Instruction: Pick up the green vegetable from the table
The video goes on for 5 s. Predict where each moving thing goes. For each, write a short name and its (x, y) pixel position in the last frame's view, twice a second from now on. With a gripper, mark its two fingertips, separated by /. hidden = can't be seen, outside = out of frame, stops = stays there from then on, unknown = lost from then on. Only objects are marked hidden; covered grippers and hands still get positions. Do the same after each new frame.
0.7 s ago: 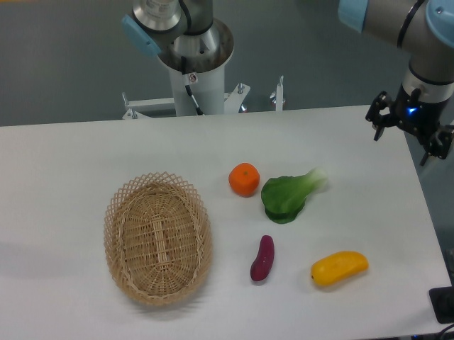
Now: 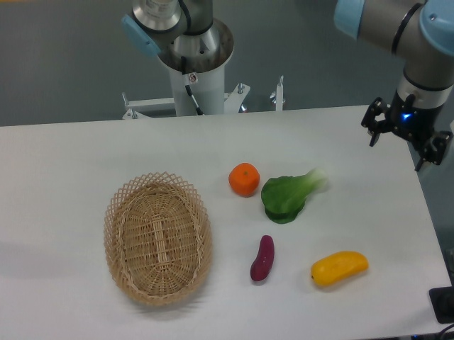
green bok choy: (289, 195) (289, 195) (289, 195) (289, 195) (289, 195) (289, 195) (289, 195) (290, 197) (299, 200) (310, 206) (309, 216)
gripper: (417, 166)/(375, 144) (395, 176)/(357, 155) (365, 179)/(337, 153) (345, 186)/(319, 162) (334, 185)/(308, 162) (328, 187)/(303, 164) (322, 191)/(299, 167) (319, 188)/(307, 176) (321, 186)/(312, 178) (342, 187)/(332, 179) (336, 205)/(322, 199)

